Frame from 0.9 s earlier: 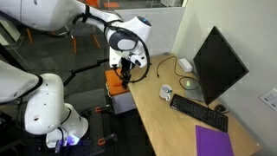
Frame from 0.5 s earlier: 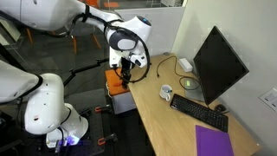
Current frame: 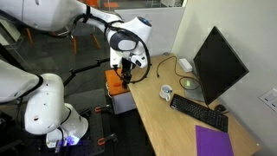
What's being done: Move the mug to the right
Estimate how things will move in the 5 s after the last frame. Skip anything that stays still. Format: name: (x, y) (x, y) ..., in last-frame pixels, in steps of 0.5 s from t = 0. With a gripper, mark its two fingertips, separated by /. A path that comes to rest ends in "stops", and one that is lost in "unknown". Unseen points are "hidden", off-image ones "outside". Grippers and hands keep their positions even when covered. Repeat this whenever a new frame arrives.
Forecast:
white mug holding a marker: (165, 92) (165, 92) (165, 92) (165, 92) (165, 92) (165, 92) (165, 92) (166, 92) (166, 91) (163, 101) (161, 114)
gripper: (125, 84)/(123, 74) (144, 84)/(146, 75) (156, 82)/(161, 75) (160, 86)/(168, 81) (159, 89)/(169, 87) (156, 92)/(165, 90) (159, 92)/(163, 91) (161, 92)/(162, 92) (161, 90)/(162, 90) (158, 99)/(159, 99) (154, 112)/(155, 112)

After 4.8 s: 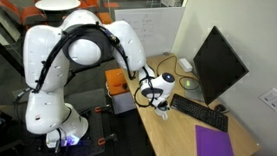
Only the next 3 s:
white mug holding a marker: (161, 111) (160, 117) stops
gripper: (156, 108)/(157, 108) (154, 115)/(155, 115) (154, 118)/(155, 118) (155, 117)/(156, 117) (154, 116)/(159, 116) (154, 110)/(165, 109) (153, 108)/(166, 104)

